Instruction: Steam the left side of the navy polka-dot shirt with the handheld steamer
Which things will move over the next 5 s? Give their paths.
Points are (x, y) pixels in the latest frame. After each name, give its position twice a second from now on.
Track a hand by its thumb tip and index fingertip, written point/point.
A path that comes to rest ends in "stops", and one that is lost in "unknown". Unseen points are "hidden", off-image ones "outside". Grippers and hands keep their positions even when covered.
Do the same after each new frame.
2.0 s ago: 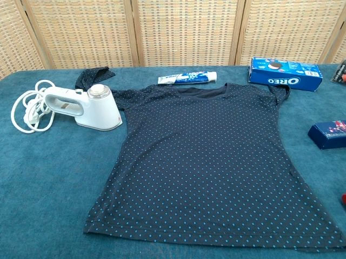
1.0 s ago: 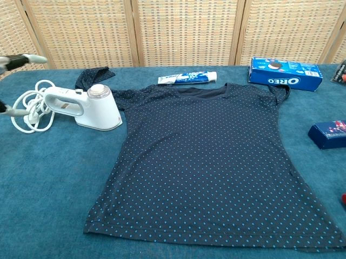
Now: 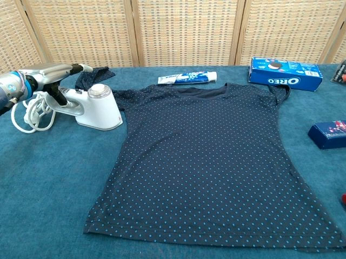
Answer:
white handheld steamer: (86, 107) (90, 105) (96, 103) (92, 104) (86, 93) (102, 88) (146, 101) (154, 102) (158, 106) (160, 113) (163, 119)
left robot hand: (76, 105)/(92, 70) (84, 105)/(100, 72) (90, 103)/(98, 89) (85, 104)/(92, 91) (78, 94)/(86, 78) (94, 89)/(103, 70) (138, 100)/(150, 80) (147, 101)/(157, 86) (151, 107)/(159, 92) (154, 113)/(162, 98) (155, 118)/(165, 104)

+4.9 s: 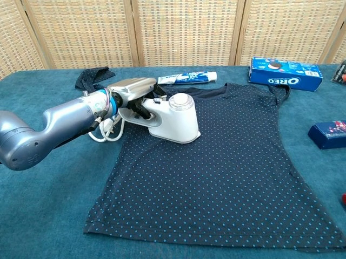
white handheld steamer: (162, 117) (166, 127) (174, 145) (178, 166) (182, 185) (181, 185) (162, 156) (157, 135) (153, 137) (158, 155) (162, 174)
left robot hand: (155, 117)/(164, 102) (158, 126)/(170, 111) (163, 141)/(179, 126) (164, 158)/(182, 145) (167, 173)/(186, 163) (167, 173)/(184, 163) (151, 147)/(166, 137) (145, 129)/(157, 116) (141, 133)/(153, 119) (146, 149)/(159, 137) (151, 164)/(166, 154)

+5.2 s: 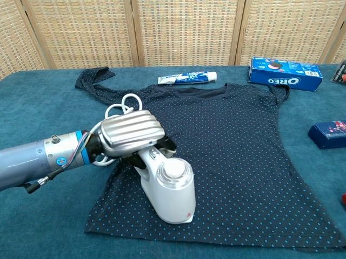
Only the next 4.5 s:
white handheld steamer: (162, 178) (149, 169) (145, 174) (151, 191) (134, 160) (106, 117) (54, 78) (55, 99) (64, 112) (67, 114)
left robot hand: (151, 167)/(166, 157) (138, 159)/(153, 149) (134, 164)/(149, 154) (138, 177)/(157, 168) (123, 151)/(138, 141) (94, 112)/(107, 99) (45, 78)/(55, 64) (48, 101)/(60, 83) (54, 113)/(82, 78) (46, 120)/(81, 79)

